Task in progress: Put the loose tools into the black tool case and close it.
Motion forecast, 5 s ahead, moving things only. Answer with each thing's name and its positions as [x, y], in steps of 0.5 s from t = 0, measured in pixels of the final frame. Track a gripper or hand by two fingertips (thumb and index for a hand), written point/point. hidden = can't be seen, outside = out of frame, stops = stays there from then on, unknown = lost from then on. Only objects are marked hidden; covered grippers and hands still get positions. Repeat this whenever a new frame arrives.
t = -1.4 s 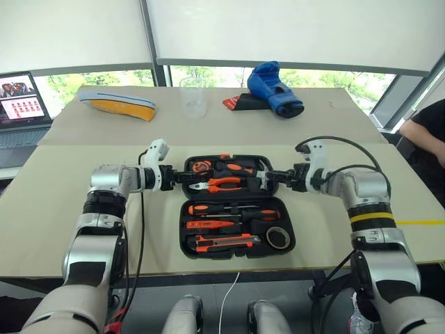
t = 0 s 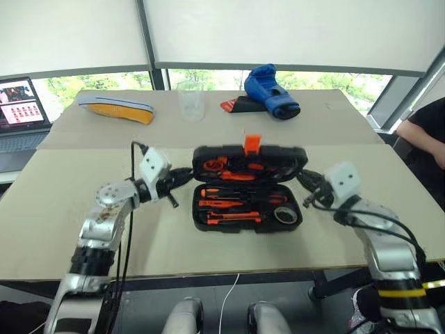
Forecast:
black tool case: [248, 189] [249, 204] [251, 208] [257, 212] [251, 210] stops
left gripper: [197, 169]/[196, 173] [196, 186]/[200, 193] [207, 191]/[207, 195] [213, 201]/[211, 204] [257, 208]/[254, 212] [256, 205]/[254, 209] [256, 204]/[254, 207] stops
right gripper: [296, 169]/[294, 174] [301, 193]/[295, 198] [298, 209]/[295, 212] [308, 214]/[307, 216] [307, 222]/[305, 224] [284, 231]/[282, 234] [273, 231]/[272, 235] [276, 225]/[273, 229] [287, 229]/[277, 238] [279, 234]/[269, 240] [281, 236]/[271, 243]
human hand: outside outside outside outside [417, 179]/[424, 191] outside outside [444, 165]/[443, 181] outside outside outside

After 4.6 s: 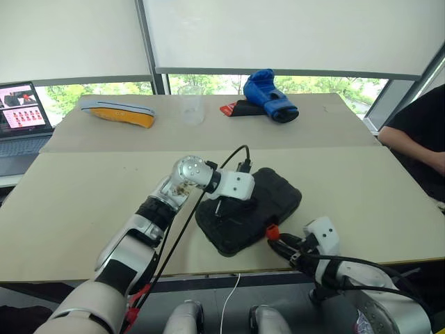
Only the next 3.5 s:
left gripper: [258, 202]/[255, 207] [258, 202]/[255, 207] [259, 202]/[256, 207] [259, 202]/[256, 207] [260, 202]/[257, 207] [257, 201]/[254, 205] [258, 203]/[255, 207] [210, 193]/[209, 211]
right gripper: [277, 235]/[267, 241] [282, 237]/[272, 244] [288, 240]/[279, 248] [275, 237]/[274, 239] [273, 235]/[271, 238] [265, 235]/[264, 238] [269, 219]/[270, 223] [309, 211]/[303, 231]

